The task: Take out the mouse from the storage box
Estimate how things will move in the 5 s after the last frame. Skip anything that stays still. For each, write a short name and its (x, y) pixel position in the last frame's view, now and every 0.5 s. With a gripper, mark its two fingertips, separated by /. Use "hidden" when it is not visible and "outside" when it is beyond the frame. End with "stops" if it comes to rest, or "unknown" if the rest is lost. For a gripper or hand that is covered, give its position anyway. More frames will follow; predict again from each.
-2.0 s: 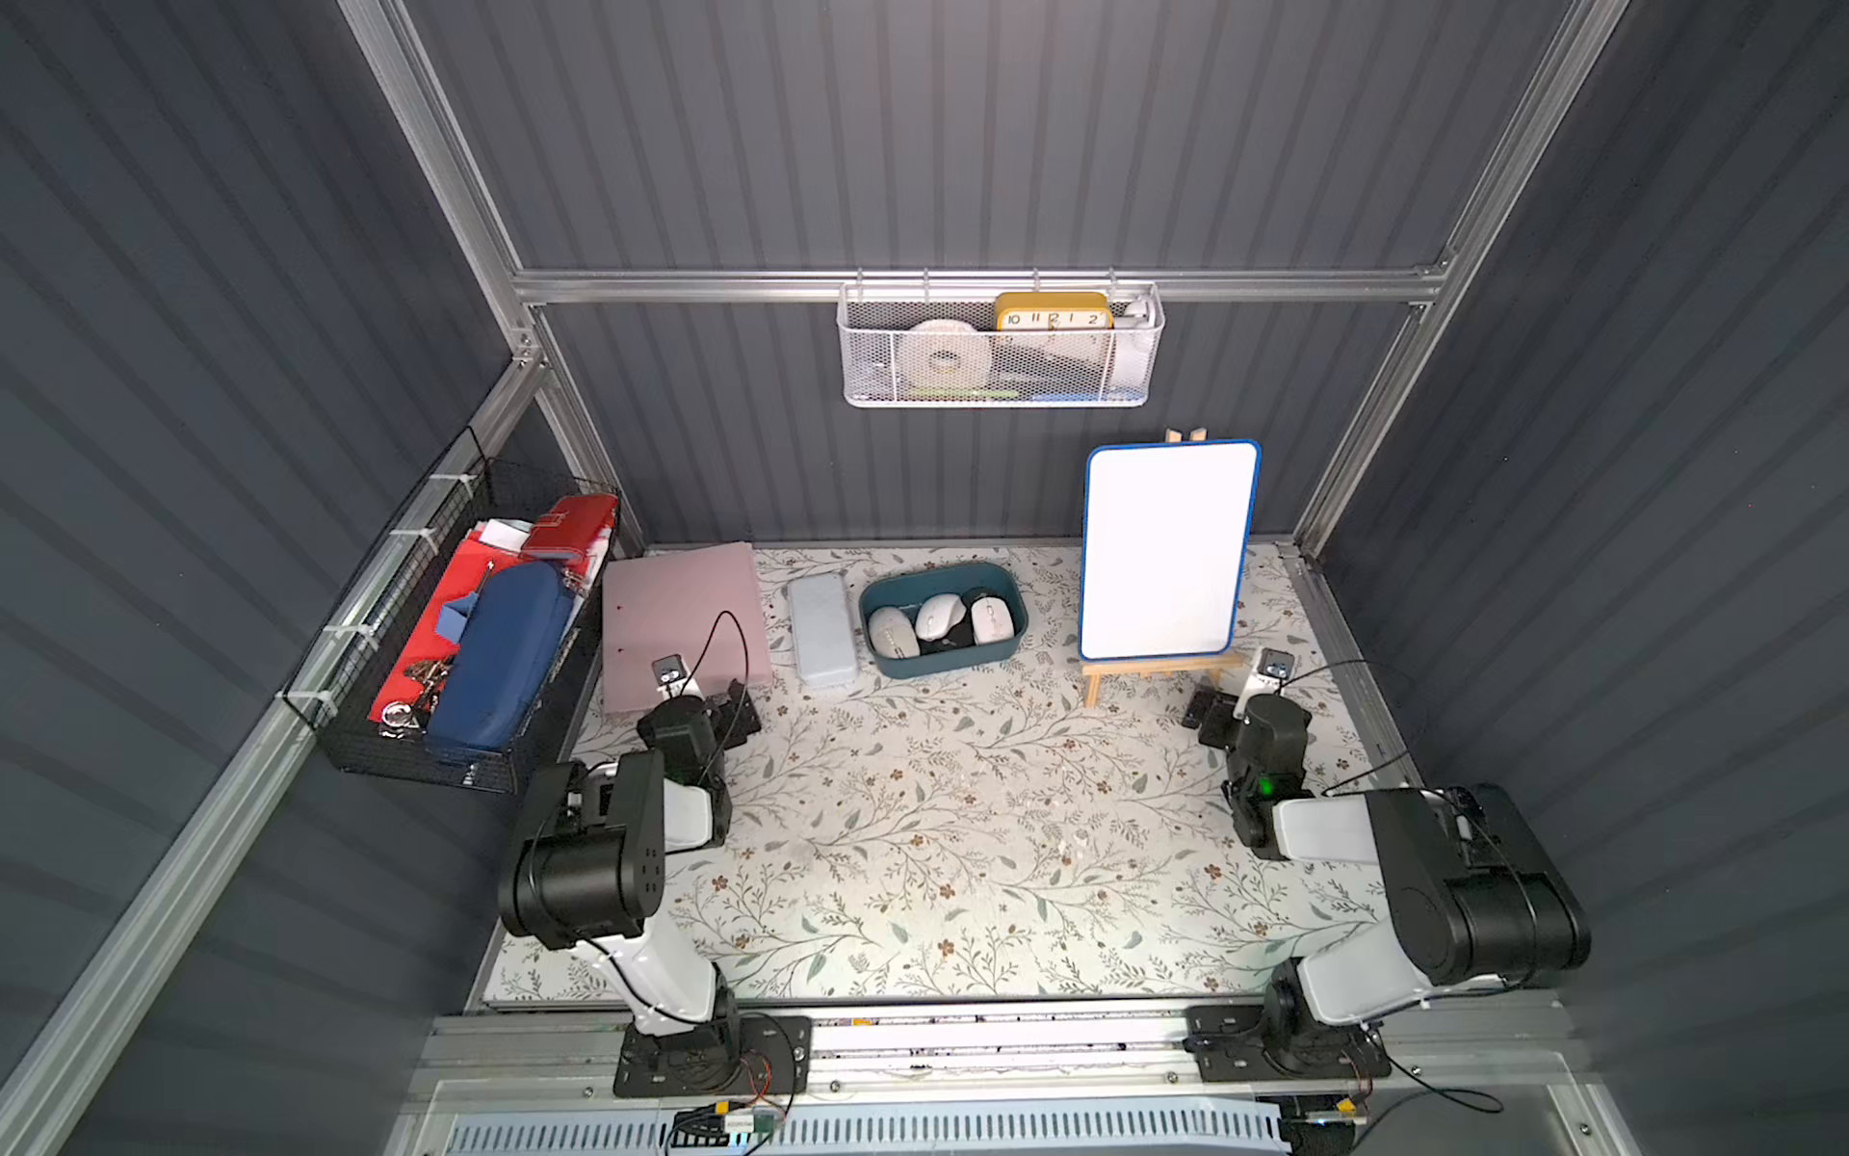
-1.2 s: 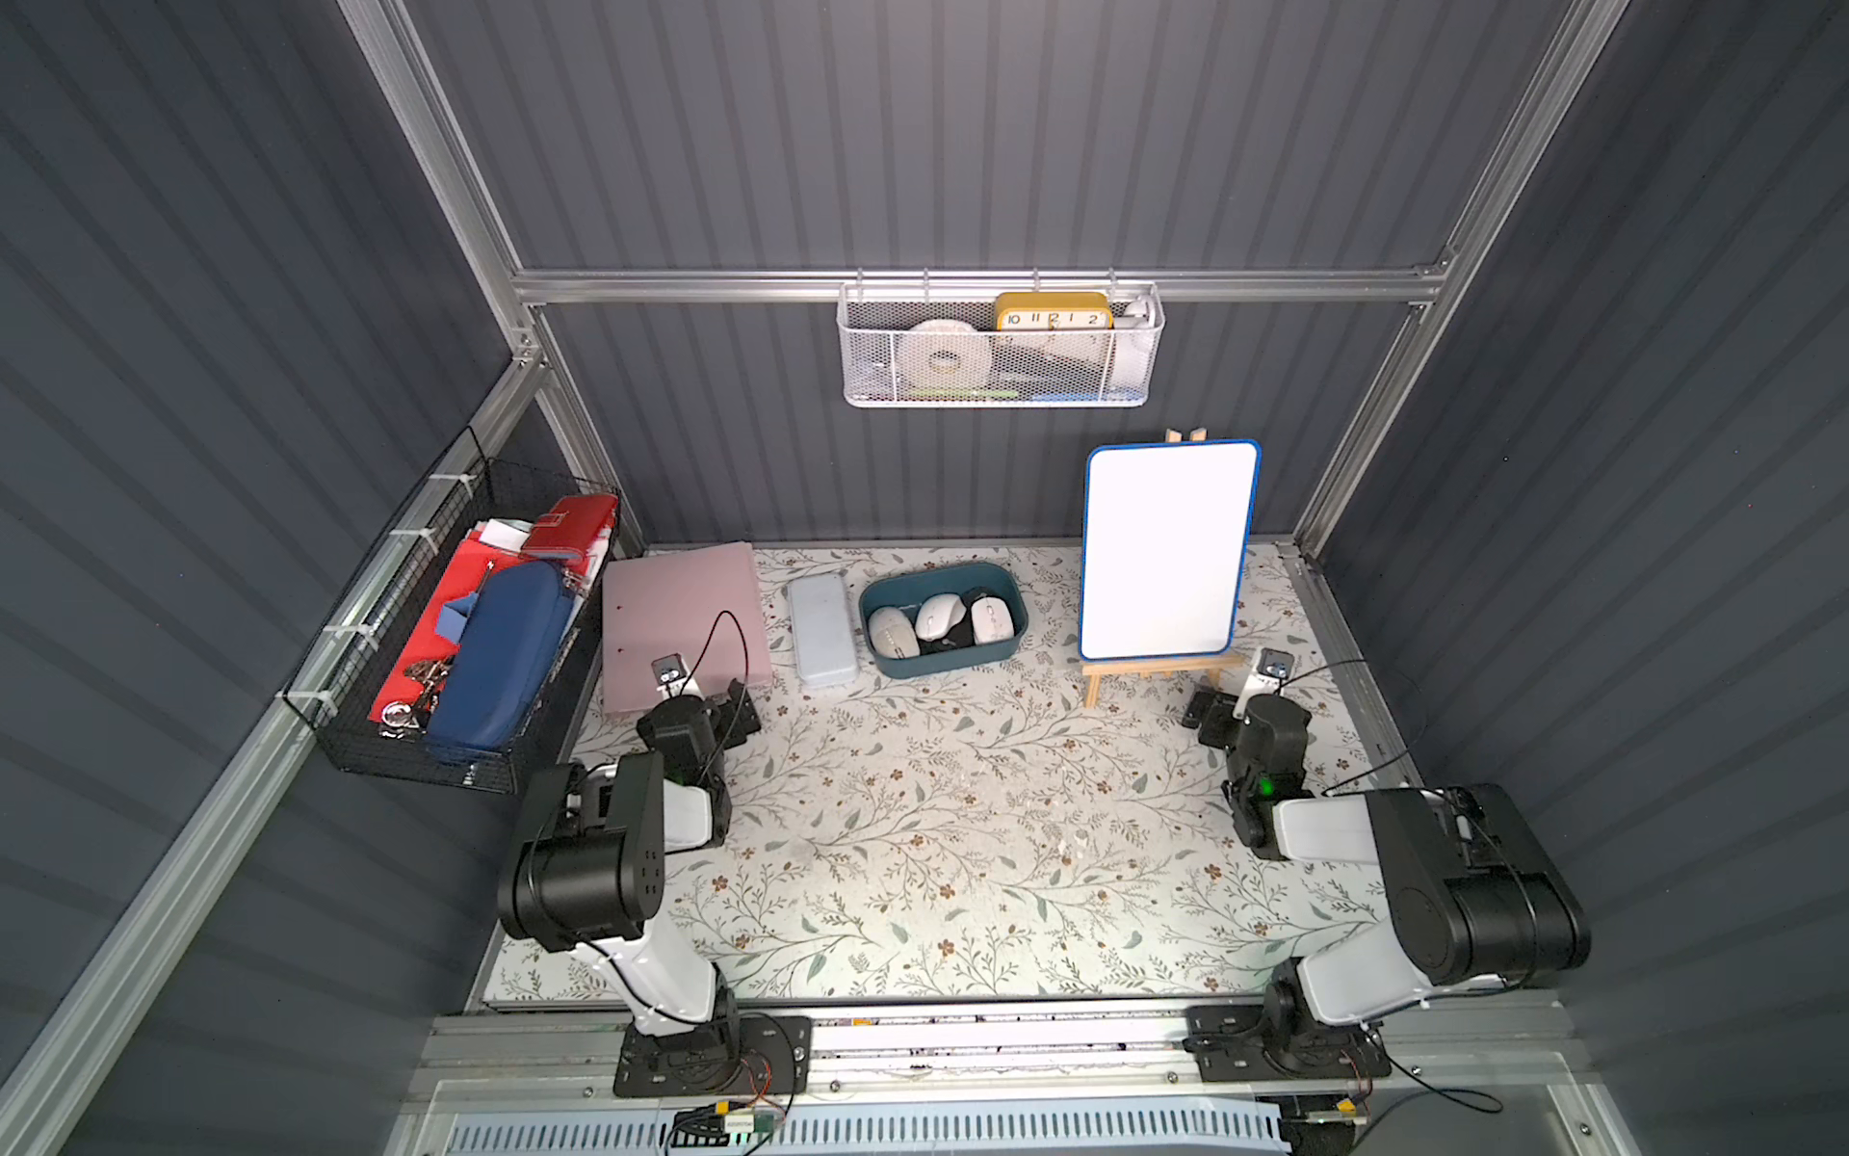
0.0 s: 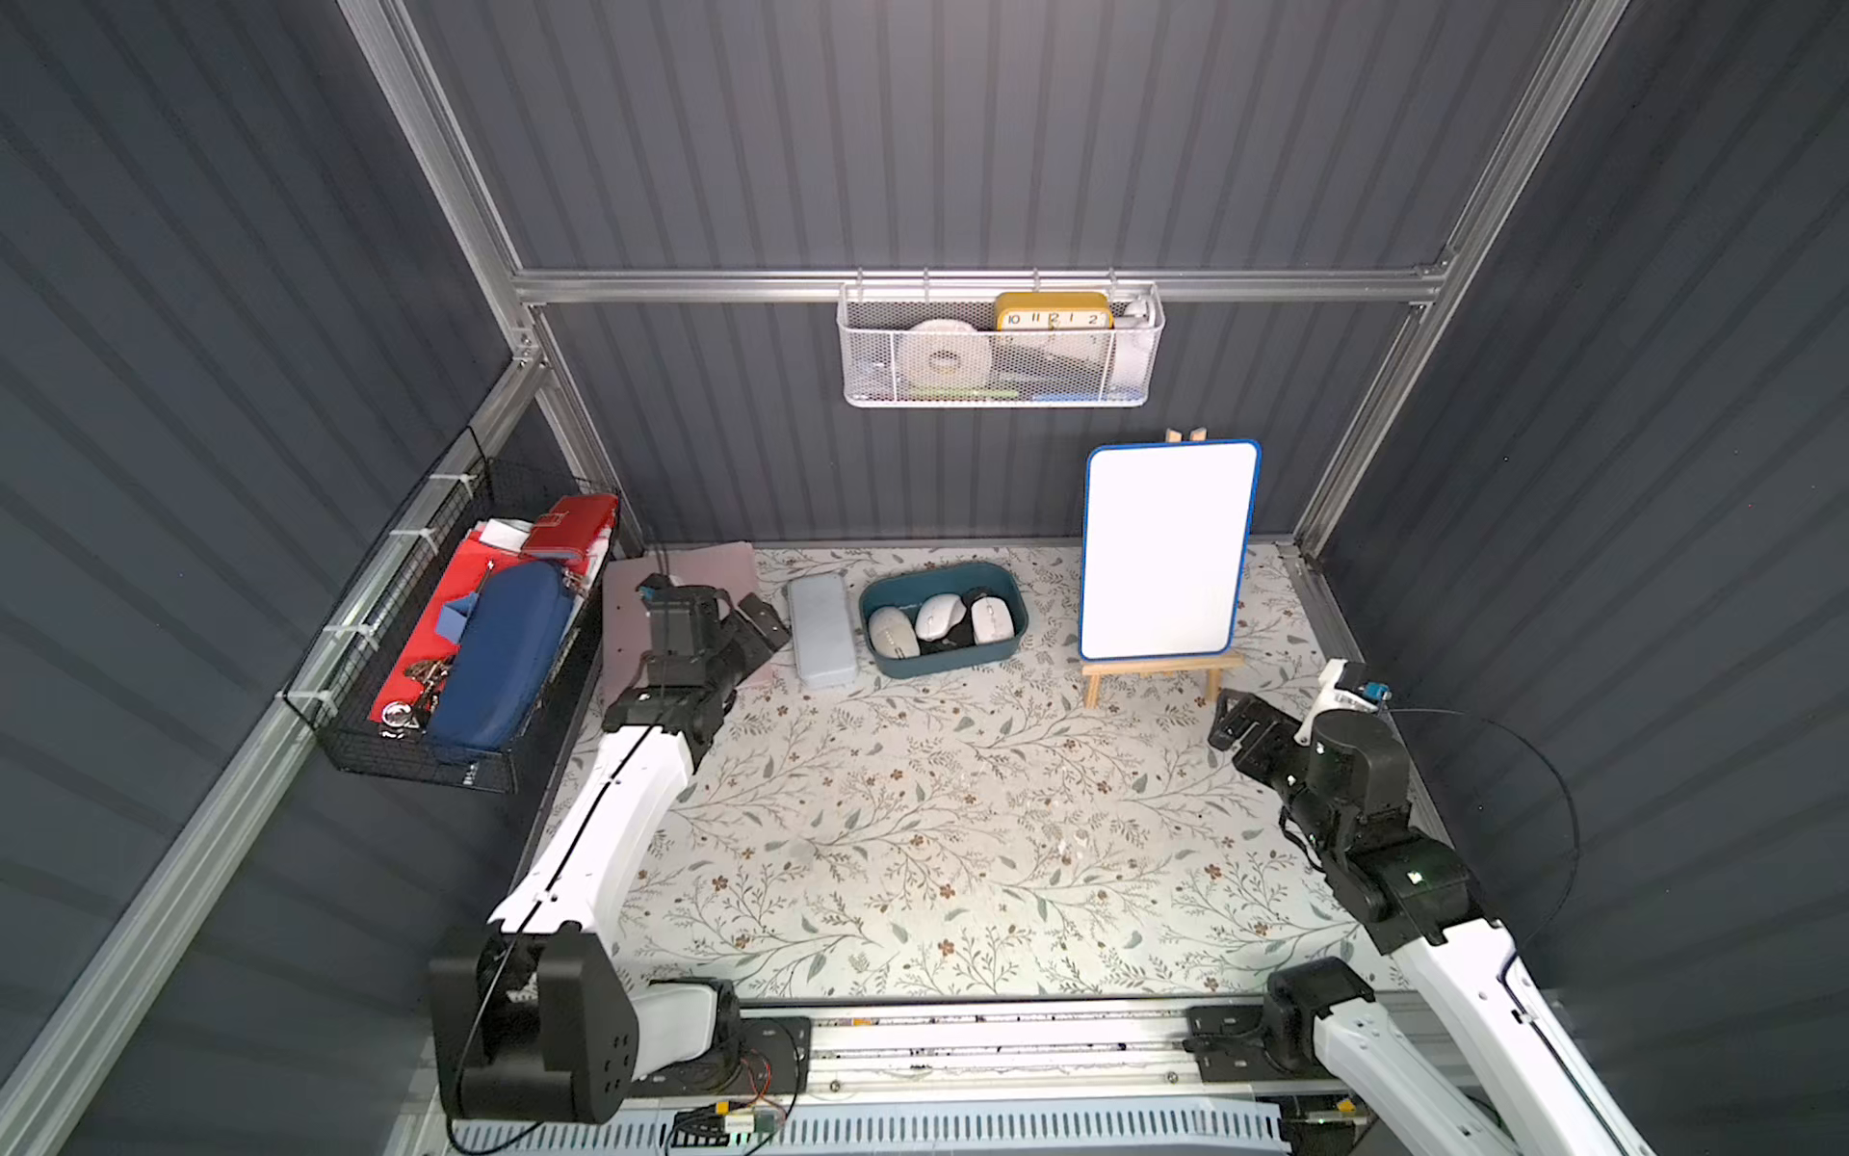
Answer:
teal storage box: (945, 618) (945, 618) (945, 618) (945, 618) (951, 621) (951, 647) (976, 729) (990, 755) stops
flat white mouse: (991, 618) (991, 618) (991, 618) (991, 618) (1000, 630) (1000, 659) (1025, 749) (1042, 773) stops
rounded white mouse: (939, 616) (939, 616) (939, 616) (939, 616) (948, 618) (945, 644) (972, 723) (984, 752) stops
light grey mouse: (893, 633) (893, 633) (893, 633) (893, 633) (898, 633) (896, 662) (915, 738) (929, 767) stops
small black mouse: (956, 633) (956, 633) (956, 633) (956, 633) (962, 642) (959, 668) (984, 752) (999, 779) stops
robot's left gripper: (716, 657)/(771, 614) (815, 660)/(868, 628) (854, 671)/(898, 647) (866, 664)/(886, 653) (875, 656)/(880, 653) (872, 685)/(876, 683) (884, 761)/(888, 759) (897, 795)/(907, 789) (859, 777)/(909, 749) (814, 784)/(873, 745) (819, 783)/(879, 744)
robot's right gripper: (1222, 694)/(1289, 726) (1150, 717)/(1223, 733) (1130, 733)/(1204, 744) (1119, 741)/(1191, 749) (1121, 739)/(1194, 748) (1129, 741)/(1202, 751) (1107, 759)/(1178, 767) (1083, 772)/(1153, 776) (1038, 757)/(1107, 755) (1007, 774)/(1068, 766) (1012, 780)/(1073, 773)

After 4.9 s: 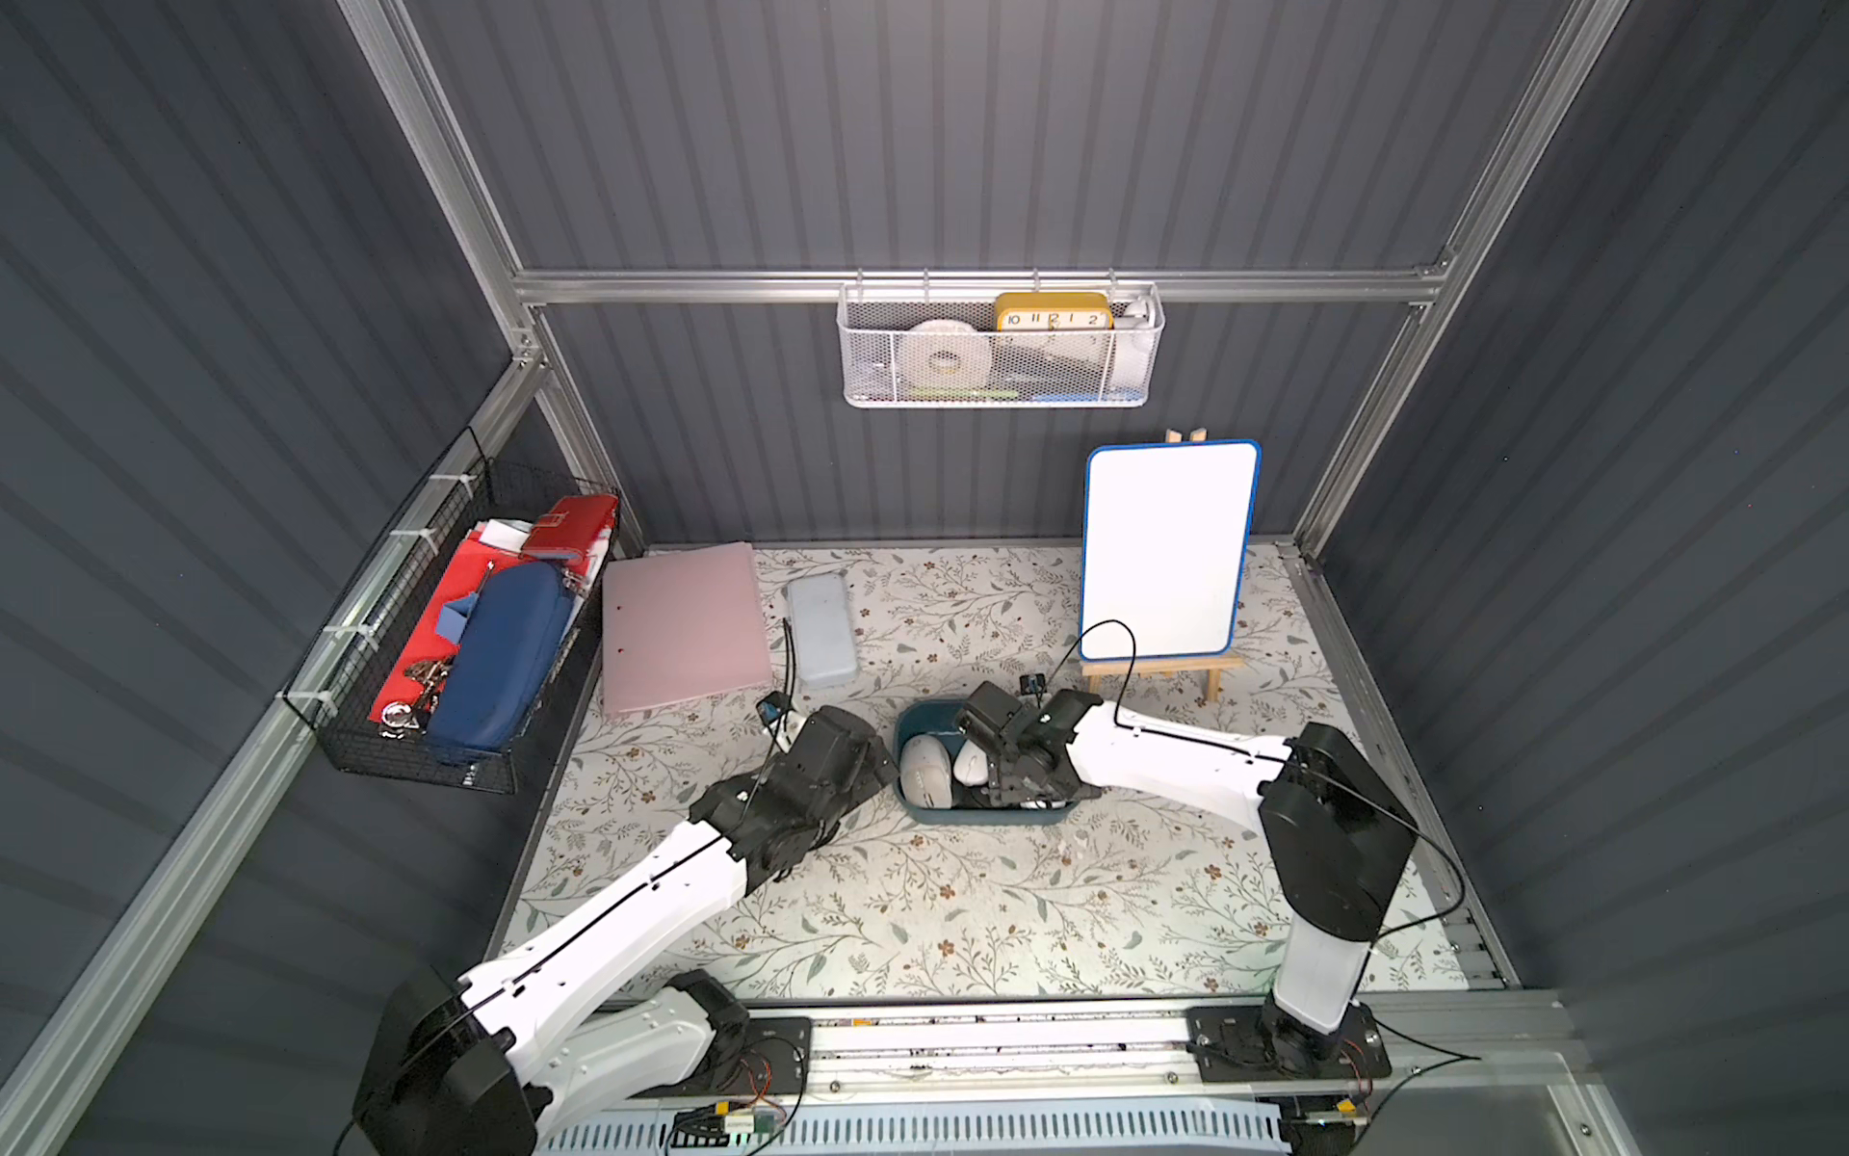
flat white mouse: (1043, 775) (1043, 775) (1043, 775) (1045, 775) (1048, 777) (1097, 762) (1148, 789) (1138, 815) stops
robot's left gripper: (818, 783)/(878, 744) (822, 782)/(882, 742) (823, 784)/(885, 745) (824, 785)/(886, 745) (825, 786)/(887, 747) (820, 783)/(883, 745) (819, 778)/(882, 740) (819, 776)/(882, 738) (823, 766)/(888, 732) (852, 740)/(921, 720) (914, 705)/(985, 712)
robot's right gripper: (1012, 781)/(1073, 773) (1008, 775)/(1069, 770) (1009, 775)/(1061, 771) (1016, 777)/(1059, 773) (1023, 766)/(1066, 761) (1074, 724)/(1120, 725) (1134, 767)/(1180, 773) (1116, 794)/(1160, 799) (1109, 793)/(1153, 797) (1110, 784)/(1166, 789) (1140, 754)/(1202, 764)

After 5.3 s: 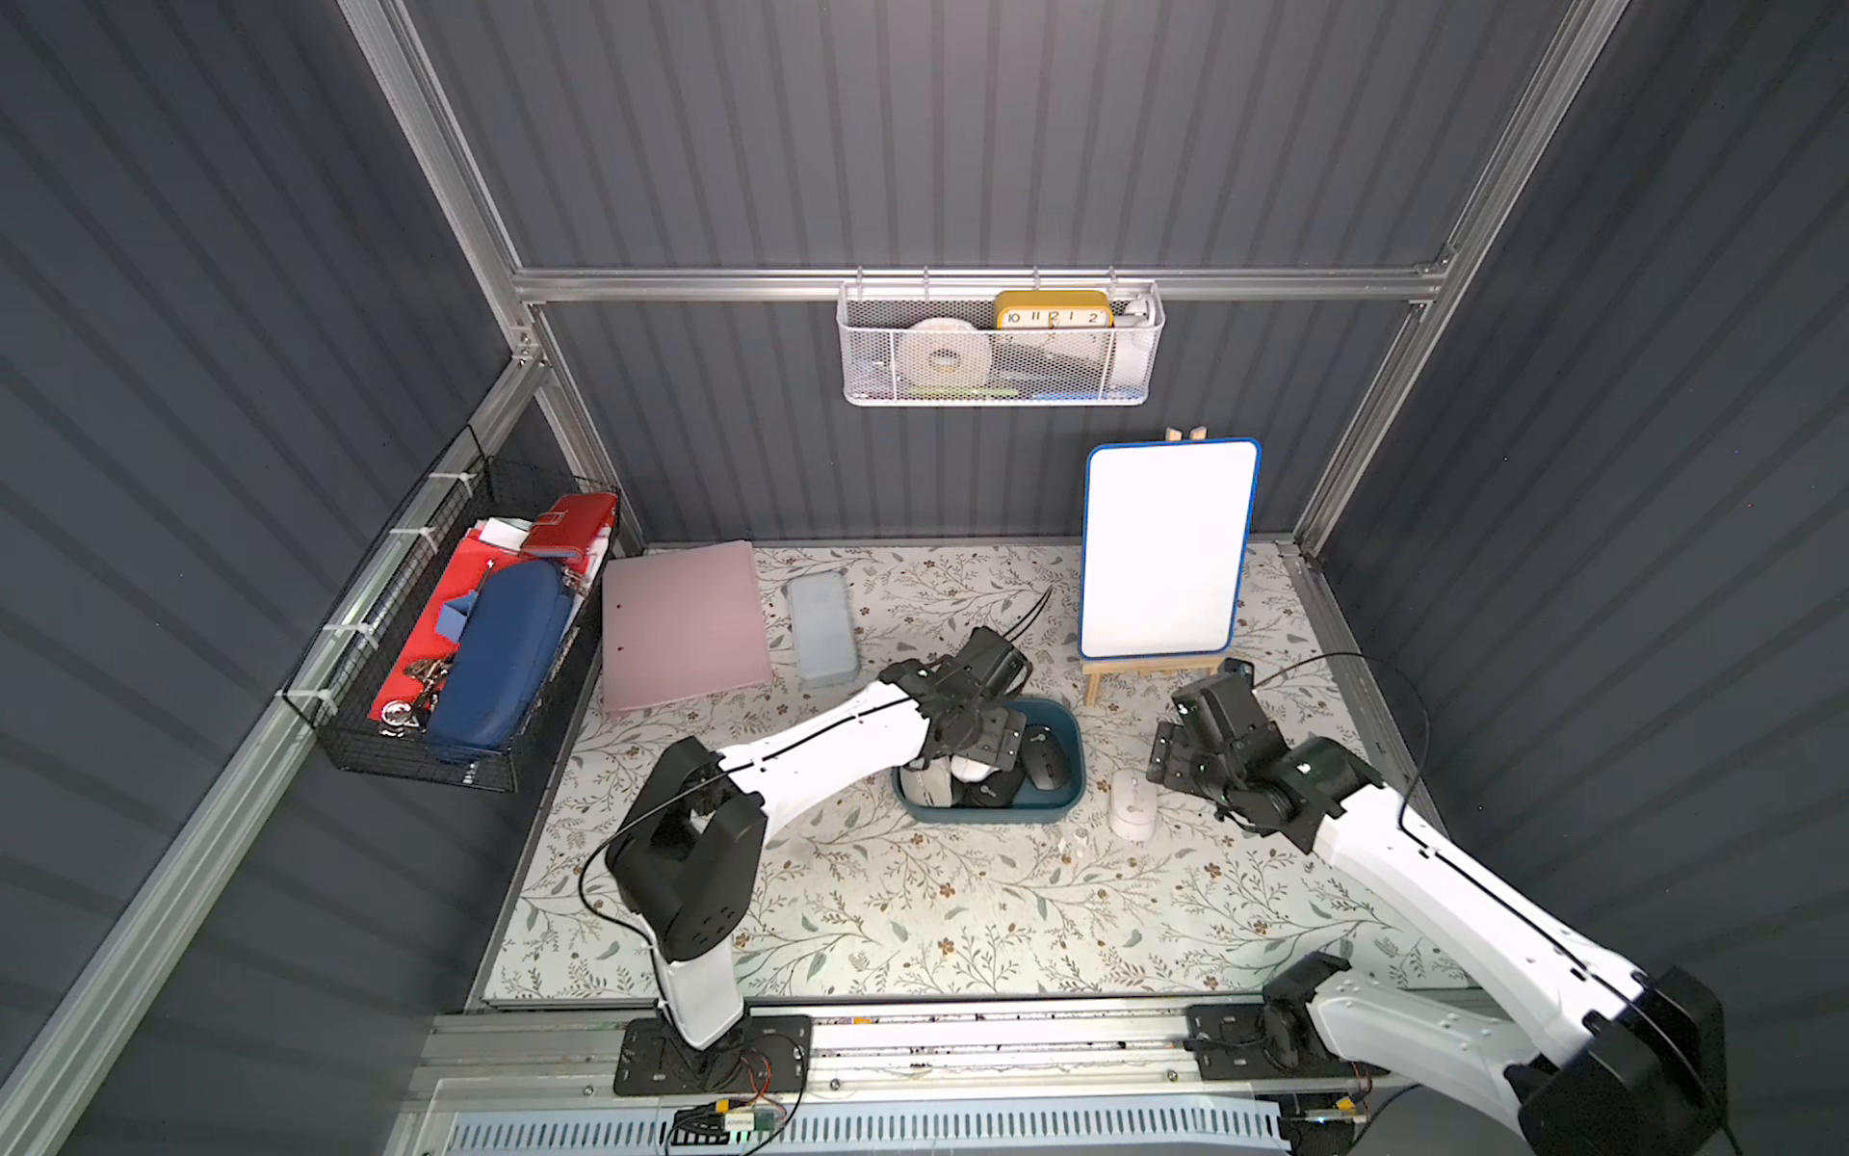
rounded white mouse: (982, 754) hidden hidden hidden hidden hidden hidden hidden (820, 751) stops
robot's left gripper: (937, 718)/(1004, 740) (972, 736)/(1023, 774) (967, 726)/(1006, 755) (968, 724)/(997, 745) (969, 722)/(987, 734) (967, 707)/(986, 718) (912, 671)/(935, 676) (790, 717)/(813, 715) (784, 744)/(805, 743) (783, 736)/(804, 735) (790, 743)/(823, 740)

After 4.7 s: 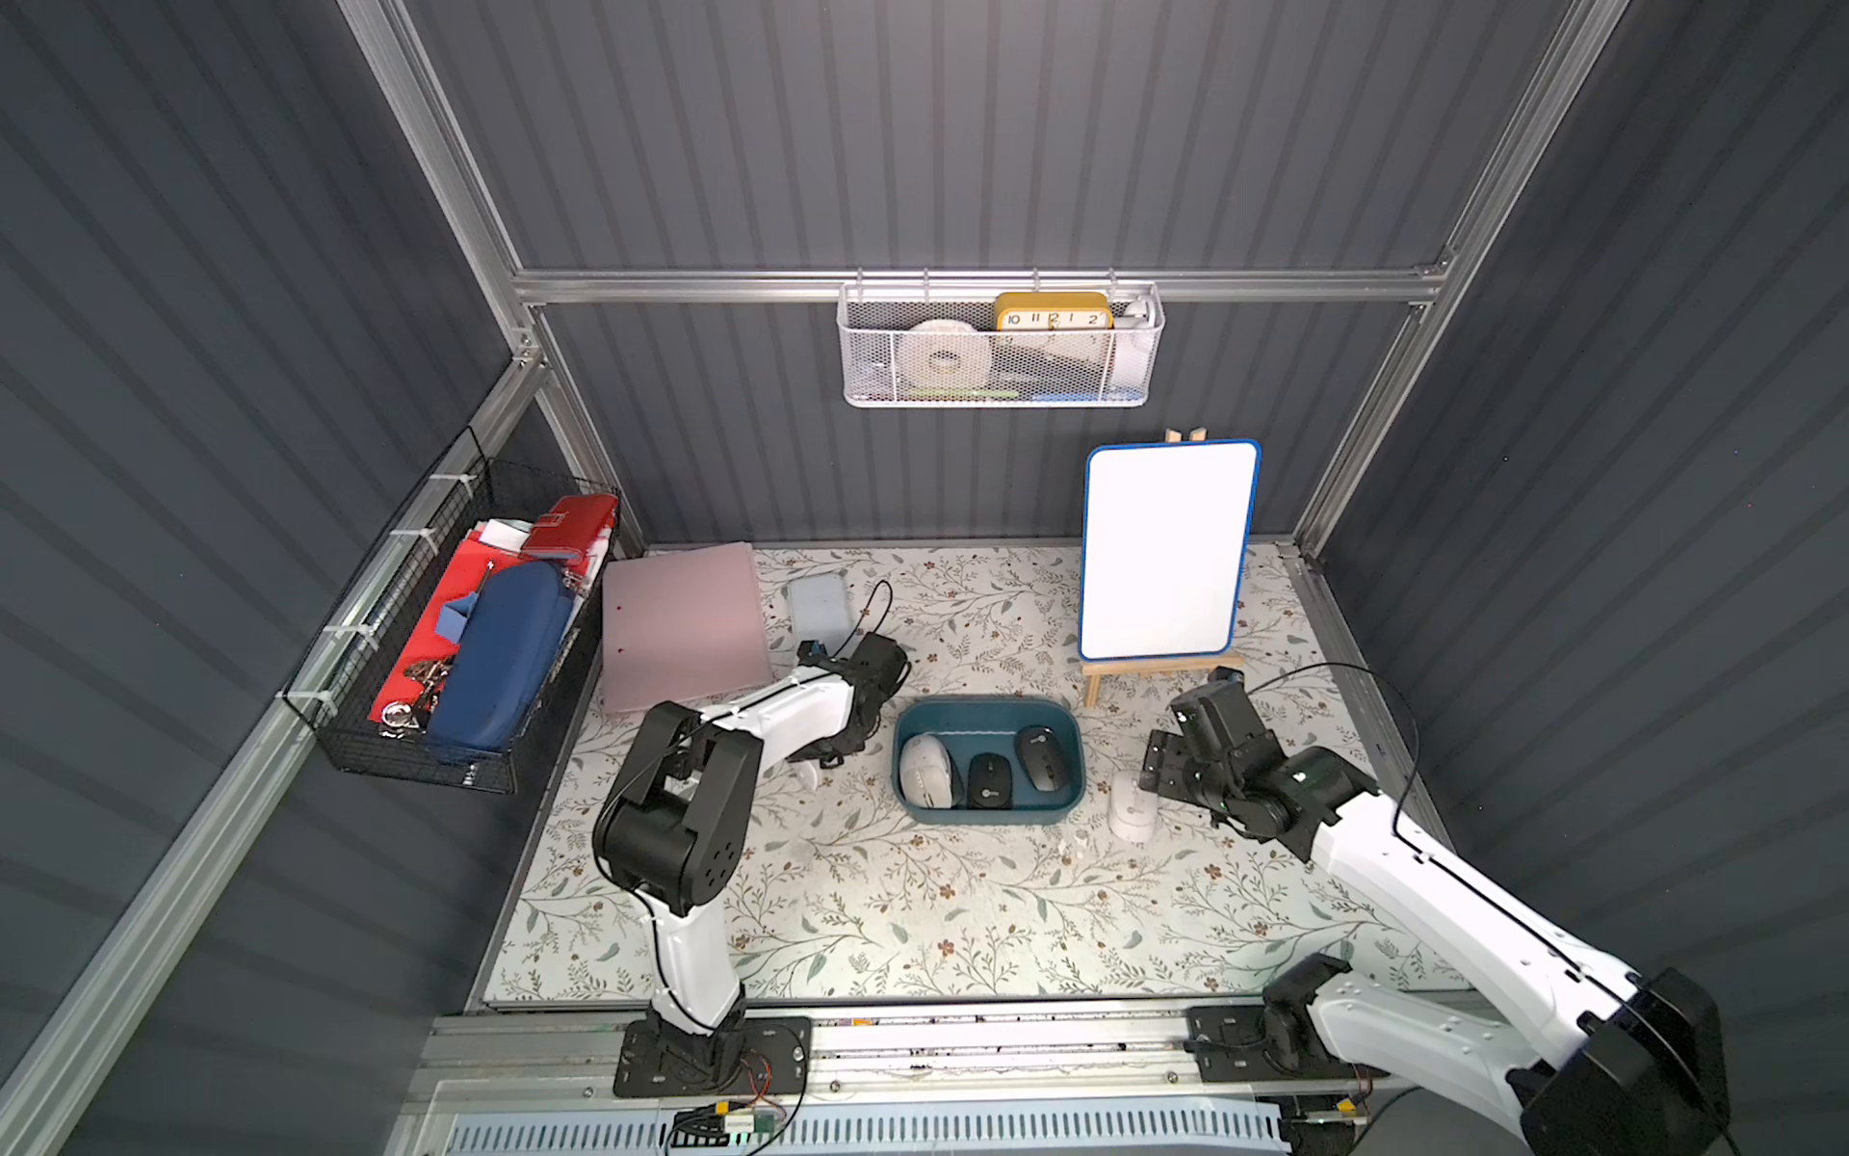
light grey mouse: (924, 769) (924, 769) (924, 769) (924, 769) (924, 769) (924, 769) (924, 769) (924, 769) (924, 769) (941, 753) (994, 734)
robot's left gripper: (788, 740)/(813, 738) (793, 745)/(836, 742) (767, 723)/(835, 703) (741, 742)/(813, 709) (742, 753)/(812, 720) stops
robot's right gripper: (1148, 757)/(1208, 769) (1147, 757)/(1207, 769) (1107, 755)/(1169, 759) (971, 776)/(1028, 764) (917, 778)/(971, 766) (904, 784)/(954, 774) (910, 786)/(945, 779) (908, 783)/(943, 776) (905, 784)/(938, 777) (911, 760)/(939, 755) (975, 735)/(1003, 733)

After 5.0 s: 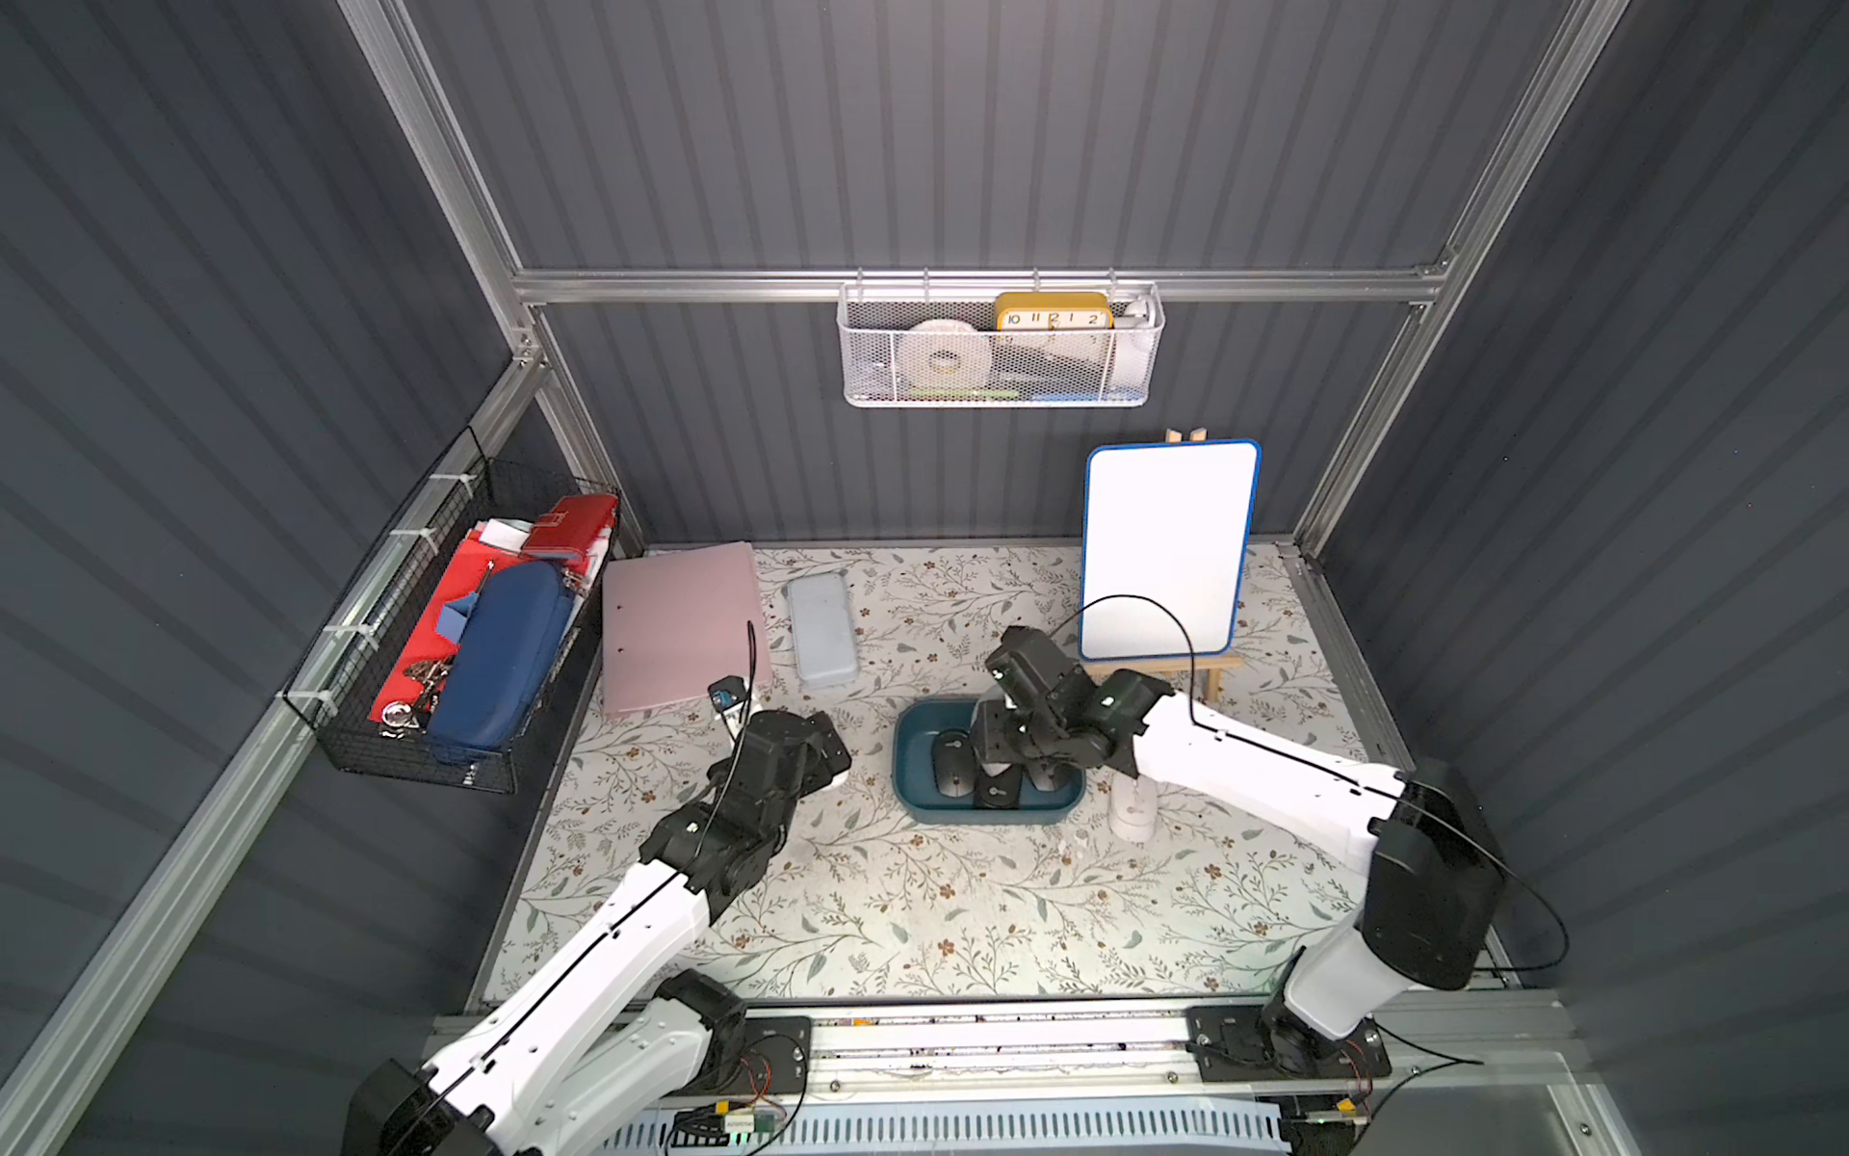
light grey mouse: (994, 734) (1109, 727) (1126, 738) (1118, 744) stops
robot's left gripper: (755, 751)/(824, 720) (788, 736)/(856, 709) (809, 733)/(878, 710) (807, 733)/(877, 710) (805, 732)/(875, 709) (805, 732)/(875, 708) (864, 715)/(932, 695) (942, 730)/(1012, 725) (932, 752)/(1000, 746) (922, 755)/(983, 748) (934, 757)/(977, 752)
robot's right gripper: (975, 735)/(1003, 733) (1084, 724)/(1112, 730) (1117, 745)/(1142, 756) (1092, 739)/(1114, 752) (1085, 733)/(1107, 749) (1095, 732)/(1125, 754) (1117, 738)/(1158, 761) (1140, 733)/(1183, 754) (1137, 755)/(1186, 775) (1132, 767)/(1186, 787) (1130, 769)/(1183, 789)

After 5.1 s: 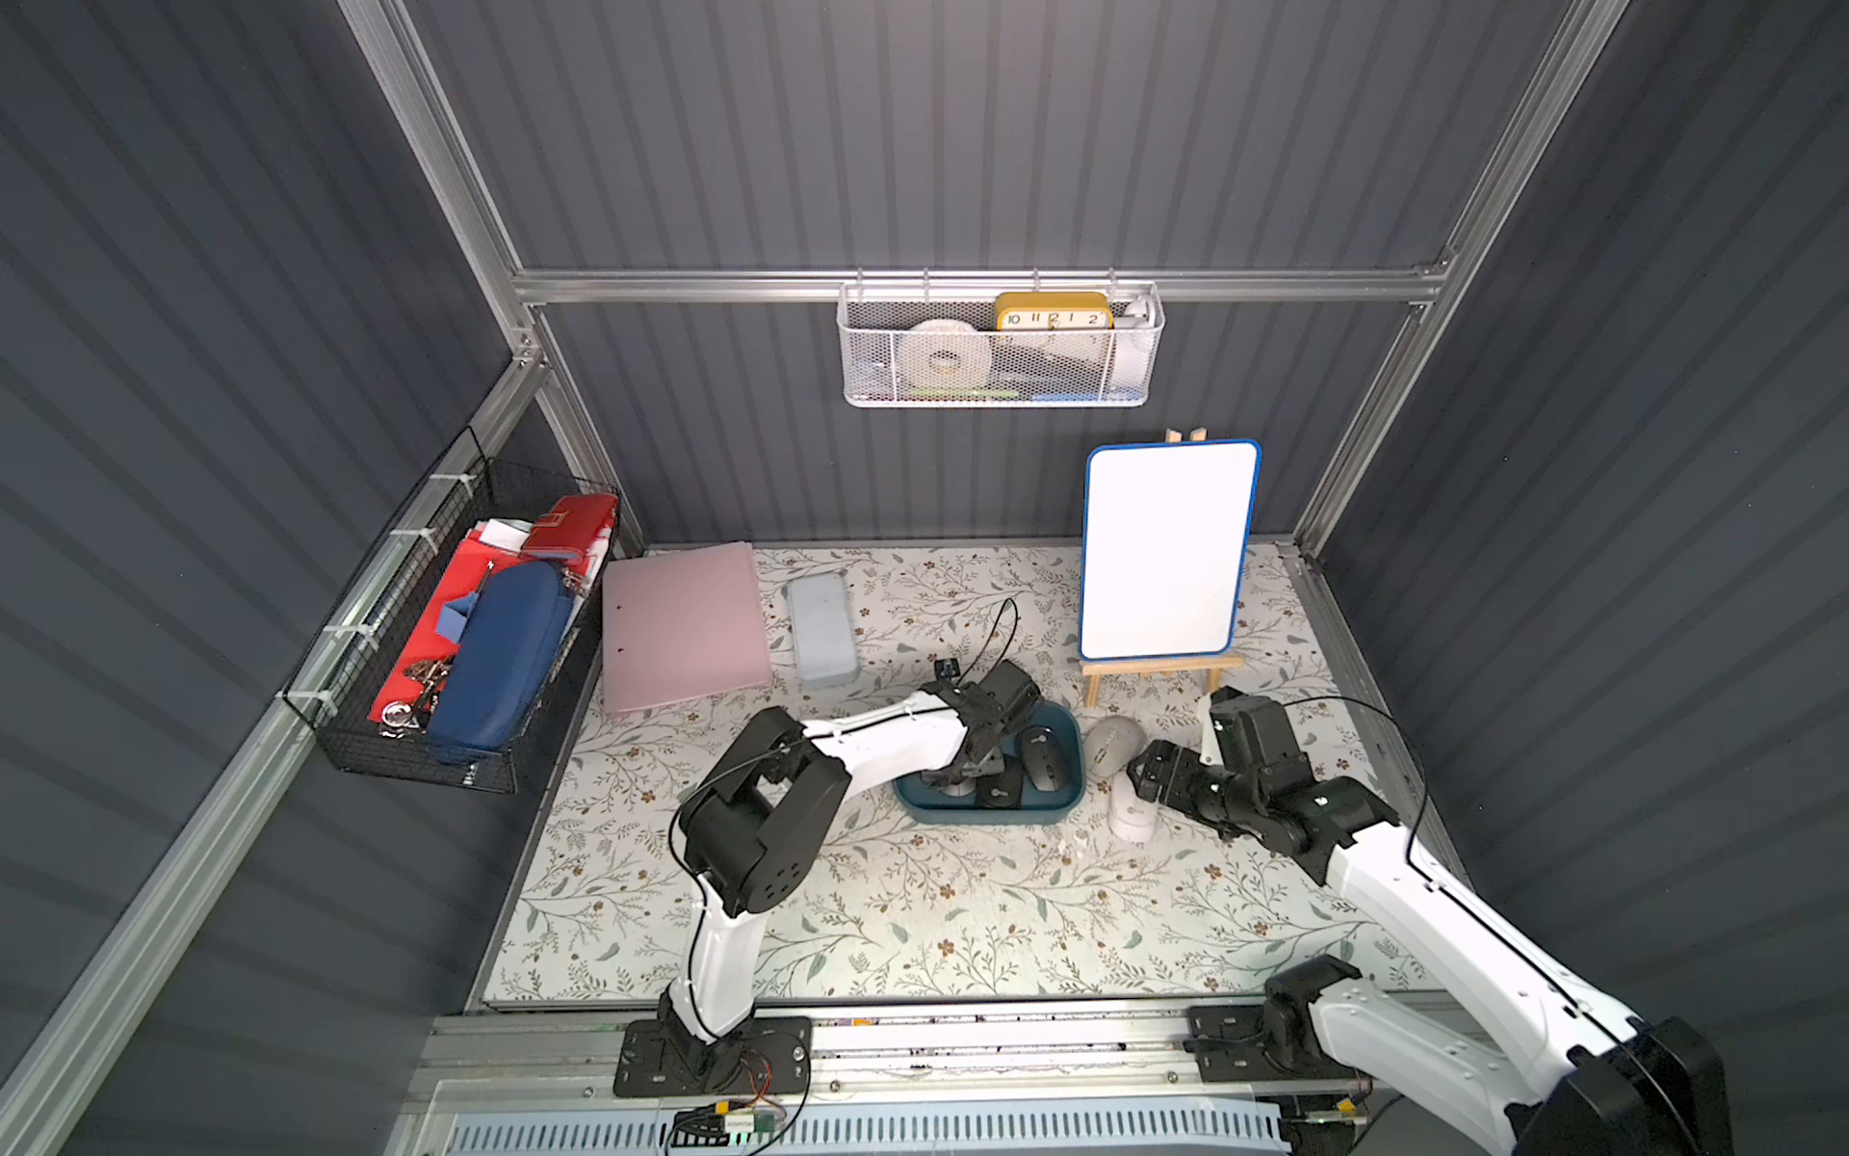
dark grey mouse: (953, 763) (951, 754) (945, 733) (883, 781) (823, 827) (821, 839) stops
robot's left gripper: (935, 756)/(976, 752) (935, 748)/(976, 743) (930, 715)/(973, 706) (859, 772)/(904, 757) (791, 825)/(832, 801) (790, 851)/(828, 823) (790, 851)/(835, 817) (762, 816)/(821, 772) (733, 793)/(796, 745) (738, 811)/(800, 764) (736, 808)/(797, 761)
robot's right gripper: (1130, 769)/(1183, 789) (1129, 770)/(1182, 790) (1127, 770)/(1180, 790) (1122, 772)/(1176, 791) (1119, 774)/(1172, 792) (1119, 774)/(1173, 792) (1117, 775)/(1170, 793) (1087, 762)/(1142, 775) (995, 764)/(1053, 763) (973, 787)/(1029, 784) (950, 790)/(1003, 787)

